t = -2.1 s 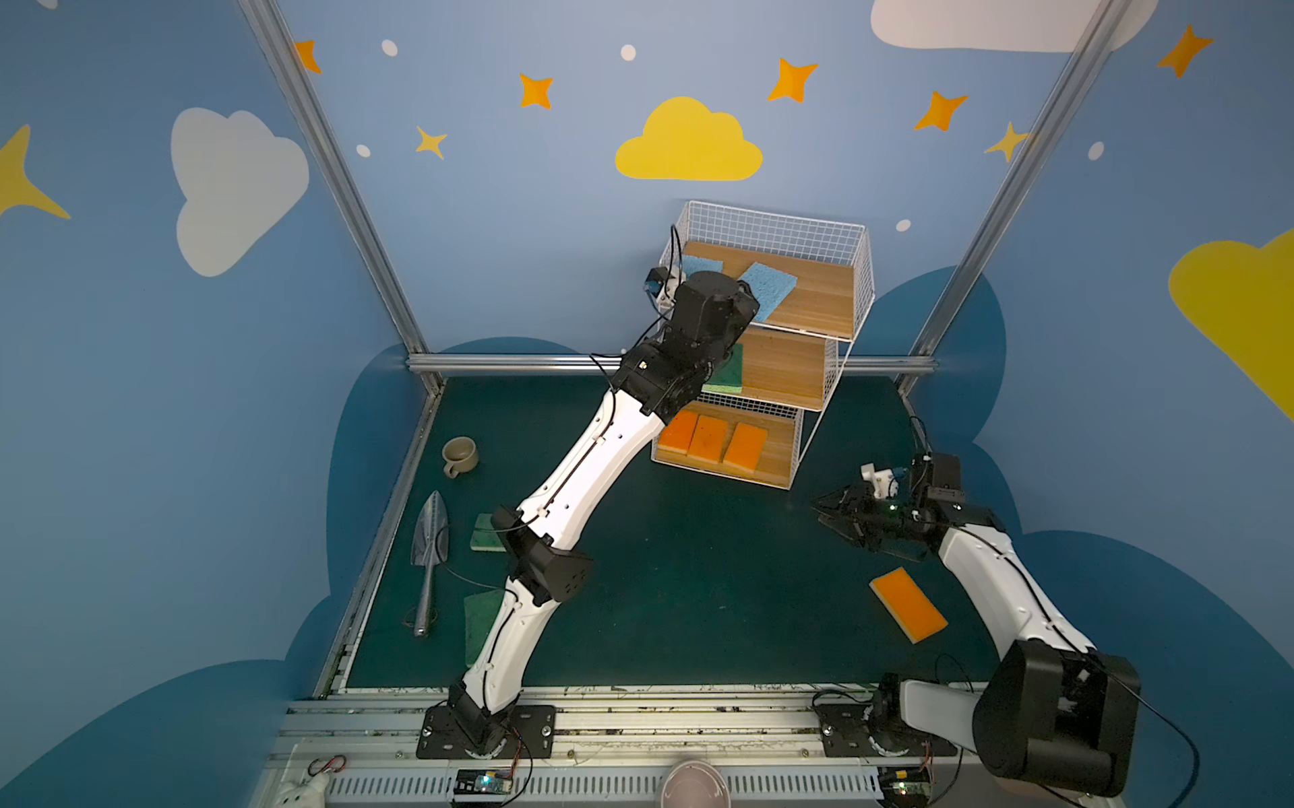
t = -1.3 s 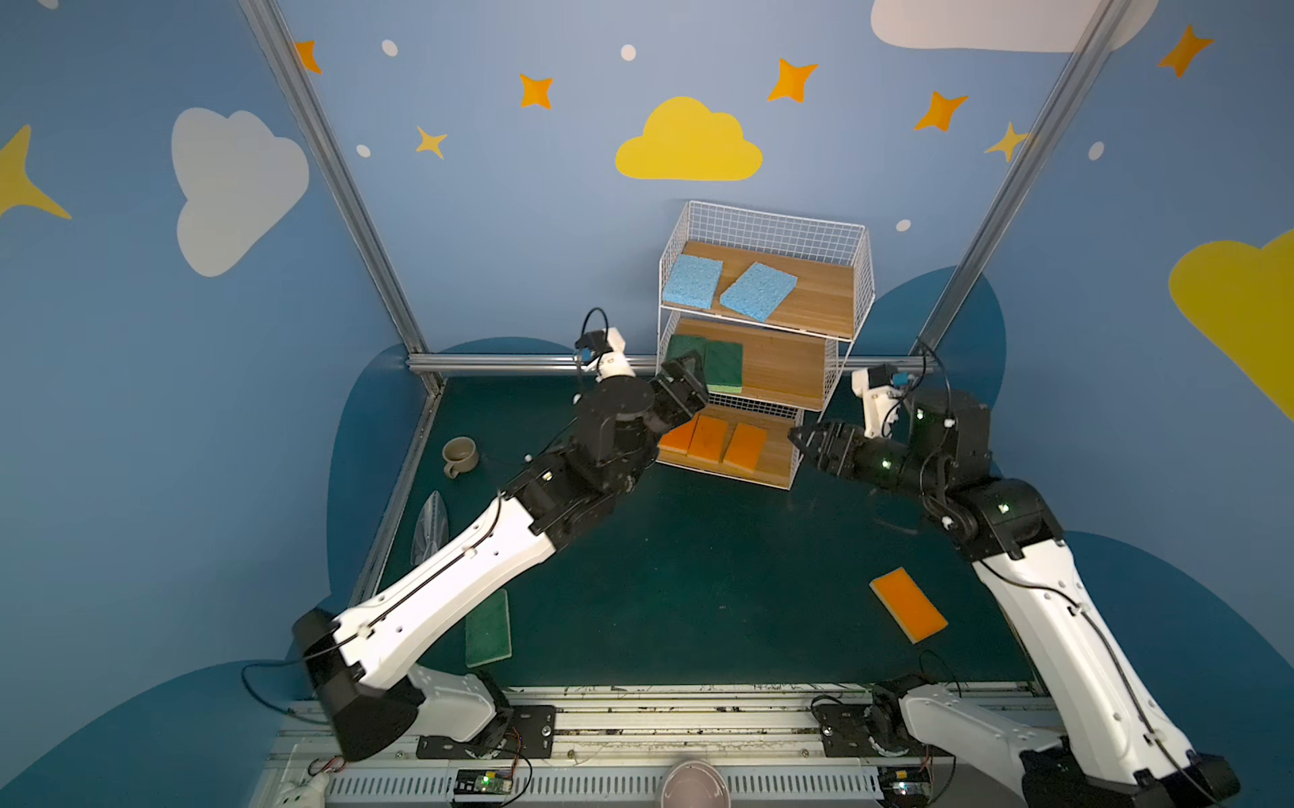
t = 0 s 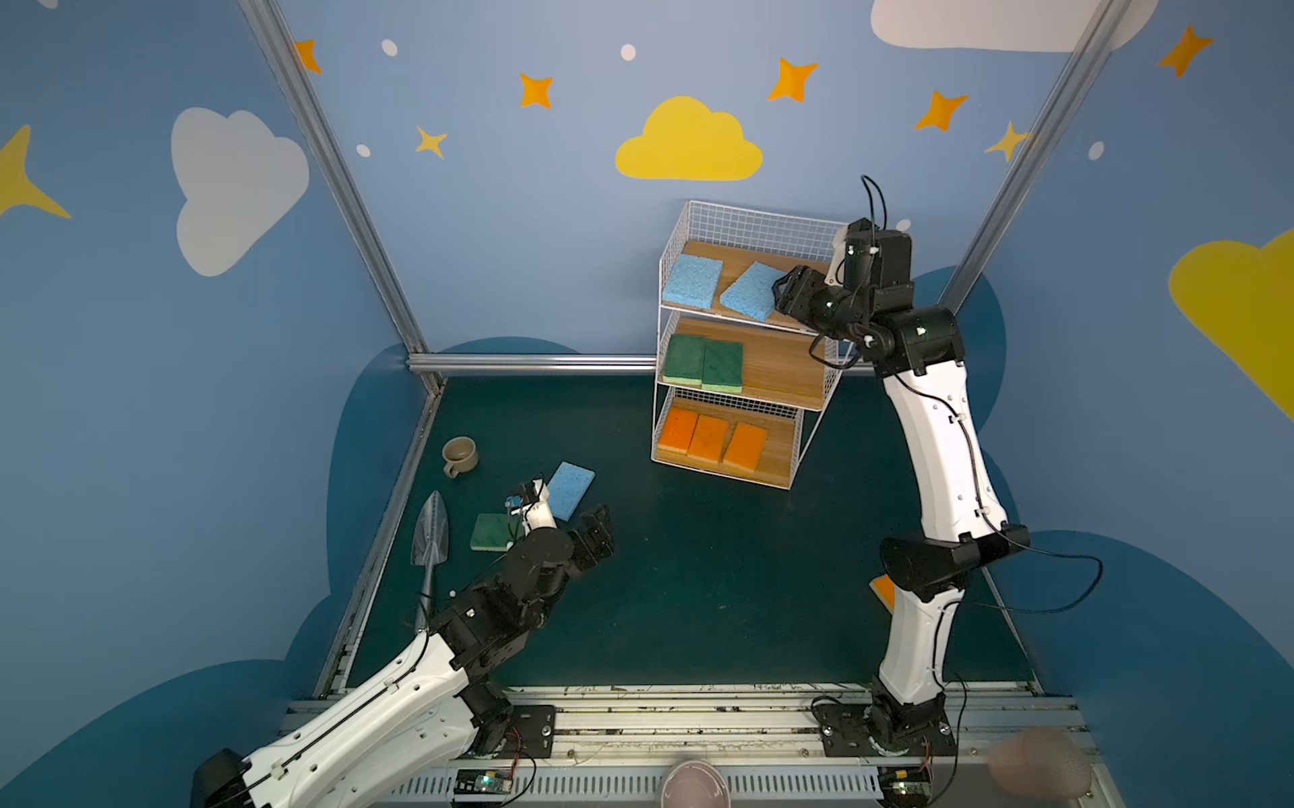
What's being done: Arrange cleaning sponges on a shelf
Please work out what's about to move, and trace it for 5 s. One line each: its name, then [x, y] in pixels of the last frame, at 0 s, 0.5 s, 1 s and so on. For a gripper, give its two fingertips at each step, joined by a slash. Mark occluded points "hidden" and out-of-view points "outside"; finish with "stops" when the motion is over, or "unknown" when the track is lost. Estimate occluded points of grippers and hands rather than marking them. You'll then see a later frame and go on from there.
left gripper: [605, 507]/[611, 531] [601, 515]/[607, 537] [593, 518]/[599, 540] [591, 519]/[597, 540] [592, 518]/[597, 538] [594, 517]/[598, 536] [600, 528]/[603, 546] stops
right gripper: [774, 283]/[776, 297] [758, 277]/[762, 291] [749, 268]/[754, 282] [745, 298]/[751, 312] [749, 382]/[752, 395] [753, 465]/[754, 478] [737, 469]/[736, 481] [735, 449]/[733, 461] stops

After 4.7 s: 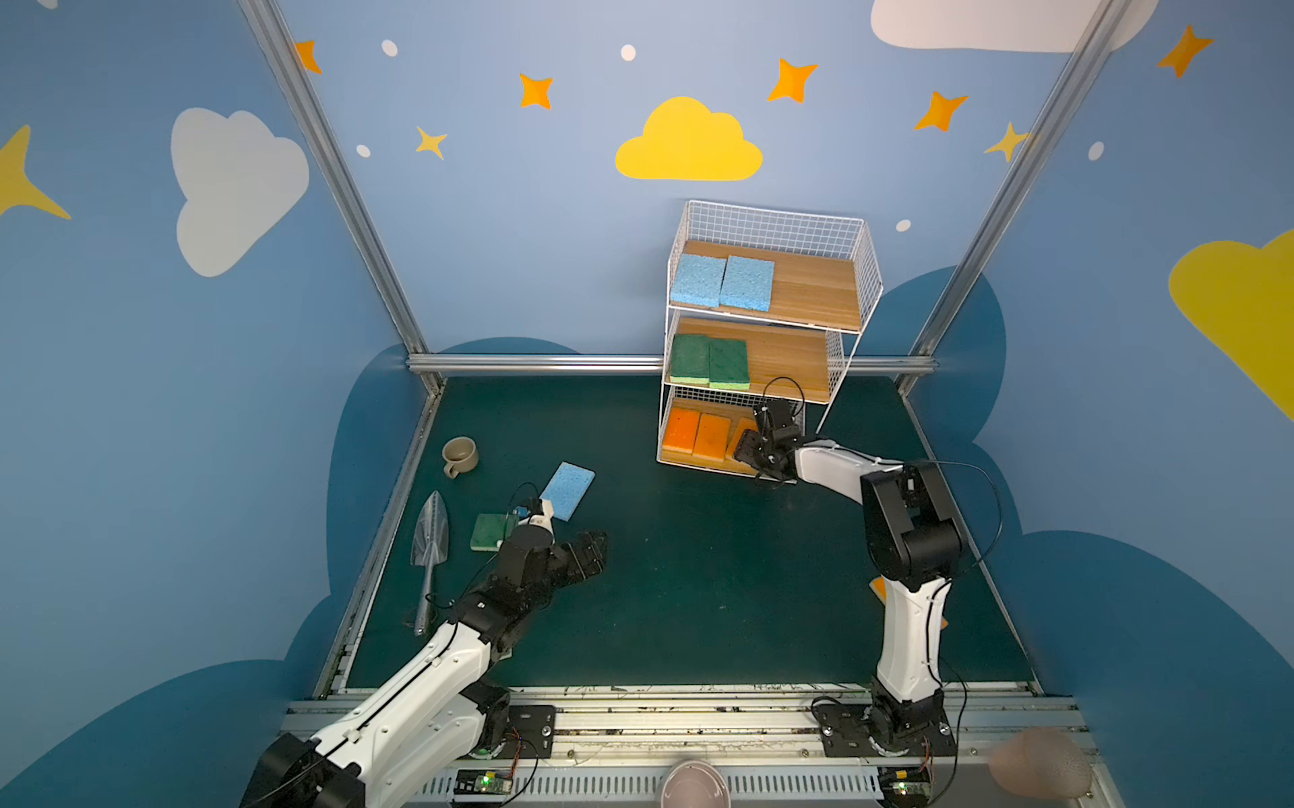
left gripper: [605, 535]/[607, 553] [606, 535]/[608, 553] [607, 535]/[609, 553] [608, 535]/[610, 553] [609, 535]/[611, 553] [609, 535]/[611, 553] [609, 533]/[611, 552] [609, 531]/[611, 549] [616, 533]/[617, 551] [640, 542]/[638, 562] [657, 544]/[653, 564]
right gripper: [740, 442]/[736, 454] [744, 443]/[740, 456] [748, 444]/[744, 457] [751, 446]/[747, 458] [752, 446]/[748, 459] [750, 445]/[747, 459] [747, 445]/[745, 459] [749, 447]/[747, 460] [768, 467]/[766, 481] [809, 523]/[808, 537] [860, 566]/[865, 580]

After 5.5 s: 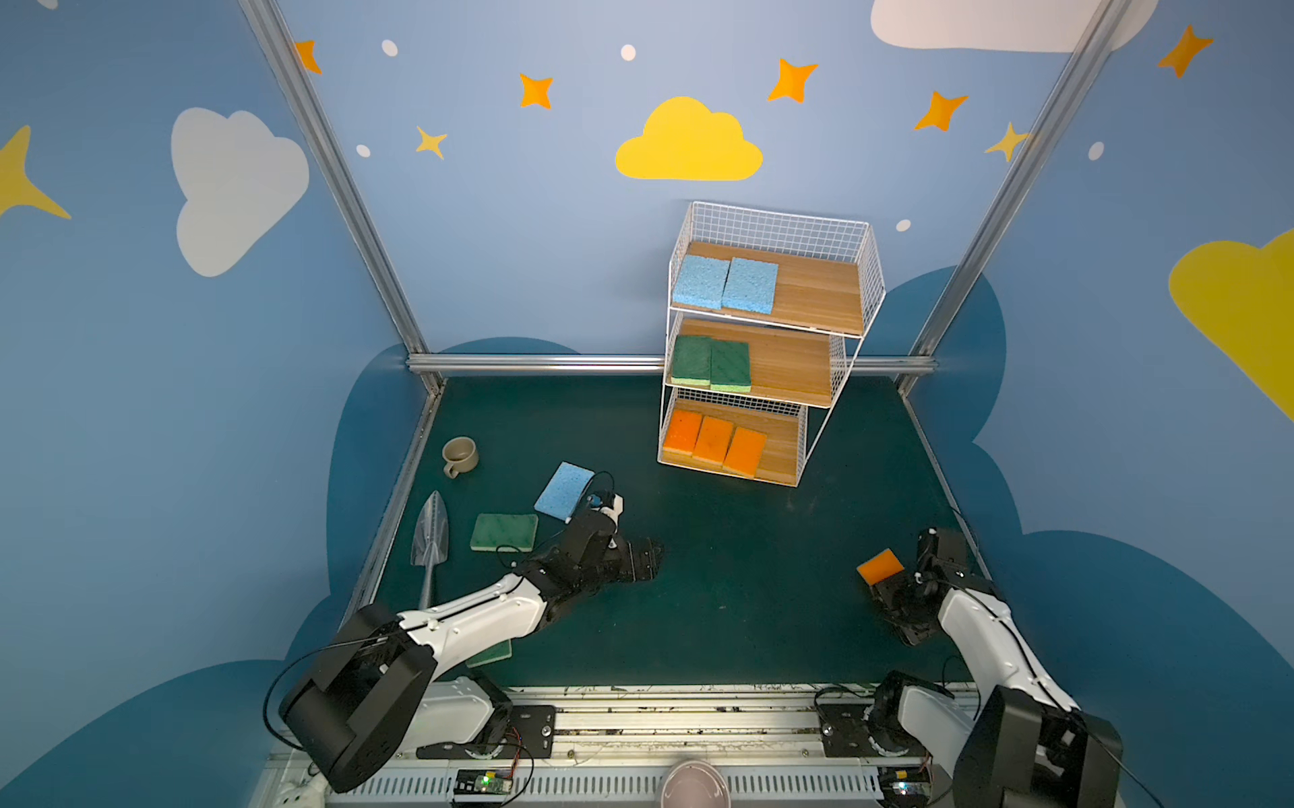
orange sponge: [892, 582] [859, 555] [859, 555] [846, 548] [767, 547] [743, 547] [742, 547] [742, 547] [742, 547] [741, 547] [749, 540]
left gripper: [663, 545]/[659, 564] [662, 543]/[657, 564] [665, 535]/[661, 555] [671, 532]/[667, 552] [666, 533]/[662, 552] [662, 537]/[660, 555] [649, 535]/[649, 552] [635, 531]/[637, 547] [628, 531]/[632, 550] [622, 533]/[624, 552] [617, 537]/[619, 556]
right gripper: [873, 586]/[877, 600] [799, 544]/[798, 556] [810, 526]/[814, 539] [826, 529]/[834, 542] [748, 538]/[756, 548] [759, 531]/[764, 543] [761, 546]/[766, 561] [754, 568]/[760, 586] [753, 564]/[759, 583] [750, 566]/[754, 579] [760, 560]/[762, 570]

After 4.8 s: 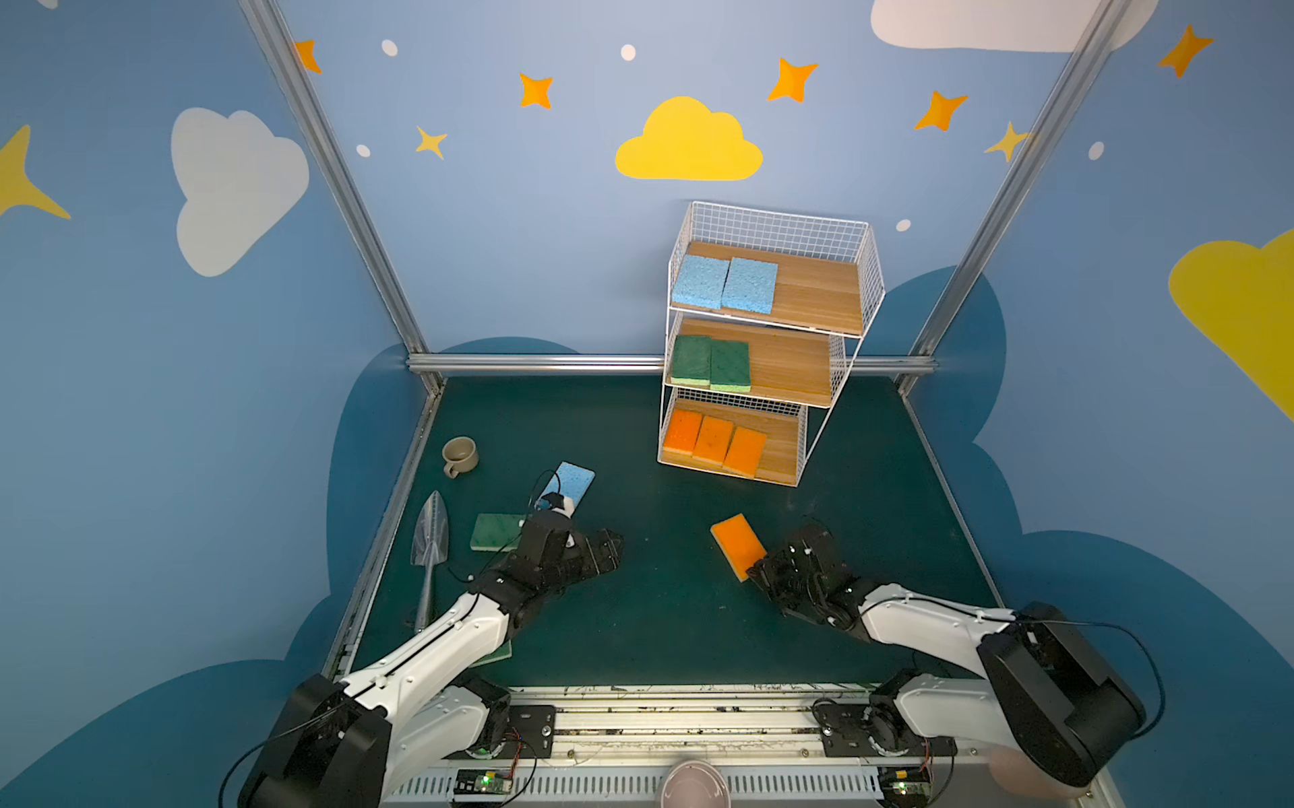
orange sponge: [740, 547] [762, 529] [790, 506] [786, 473] [781, 457] stops
right gripper: [752, 566]/[754, 576] [772, 550]/[774, 561] [793, 526]/[793, 536] [787, 493]/[785, 503] [779, 475]/[777, 485] [774, 467]/[772, 477] [777, 459]/[774, 472] [774, 453]/[771, 470] stops

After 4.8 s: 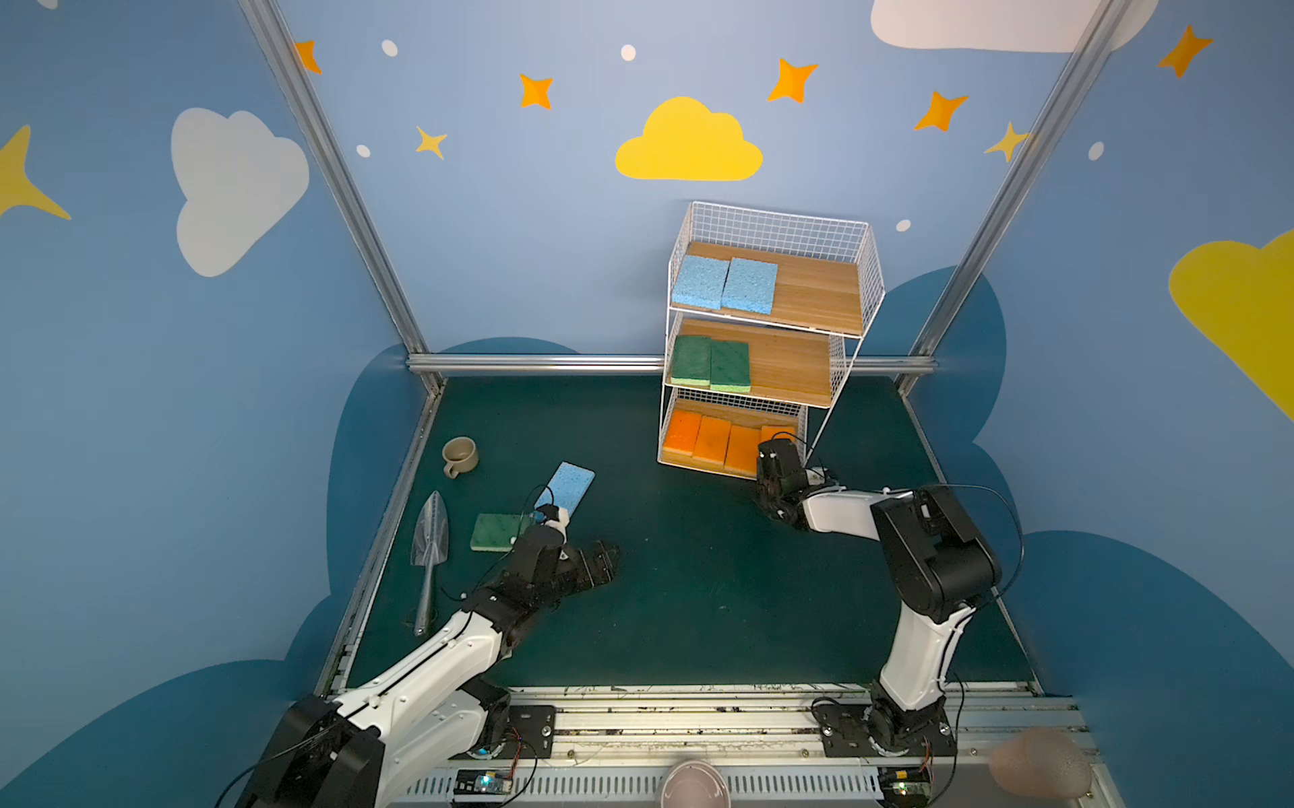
blue sponge: [566, 491] [566, 491] [566, 491] [566, 491] [566, 491] [566, 491] [566, 491] [567, 487] [583, 433] [680, 337] [802, 276]
left gripper: [617, 545]/[619, 564] [617, 545]/[619, 564] [606, 538]/[609, 556] [583, 510]/[588, 528] [569, 502]/[575, 518] [565, 502]/[570, 517] [563, 499]/[566, 510] [561, 493]/[563, 503] [567, 450]/[572, 461] [652, 365]/[661, 377] [771, 306]/[781, 318]
right gripper: [766, 446]/[766, 465] [770, 446]/[768, 466] [775, 458]/[771, 476] [779, 473]/[782, 491] [784, 493]/[789, 510] [789, 502]/[793, 518] [792, 502]/[796, 518] stops

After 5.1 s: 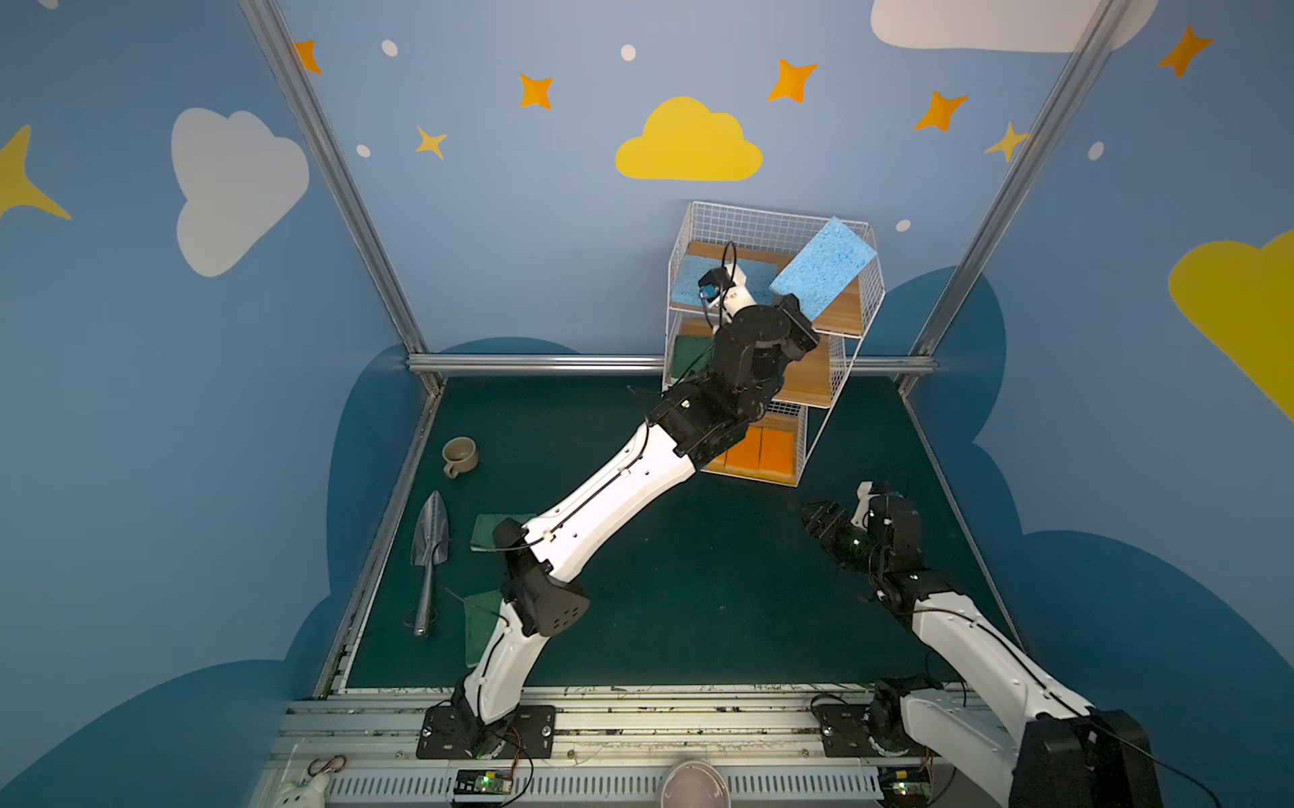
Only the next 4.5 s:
blue sponge: [823, 269] [833, 287] [827, 283] [825, 290] [823, 297] stops
left gripper: [793, 299]/[803, 311] [809, 315]/[817, 327] [805, 311]/[813, 323] [812, 313]/[819, 335] [819, 314]/[824, 346] [789, 327]/[797, 374] [629, 471]/[635, 513] [609, 521]/[611, 560] [605, 530]/[607, 568] [603, 536]/[605, 574]
right gripper: [801, 507]/[805, 523] [801, 507]/[805, 523] [801, 507]/[805, 523] [806, 506]/[811, 522] [812, 504]/[818, 522] [827, 491]/[833, 511] [809, 364]/[819, 392] [784, 307]/[780, 329] [803, 299]/[796, 323] [799, 297]/[792, 320]

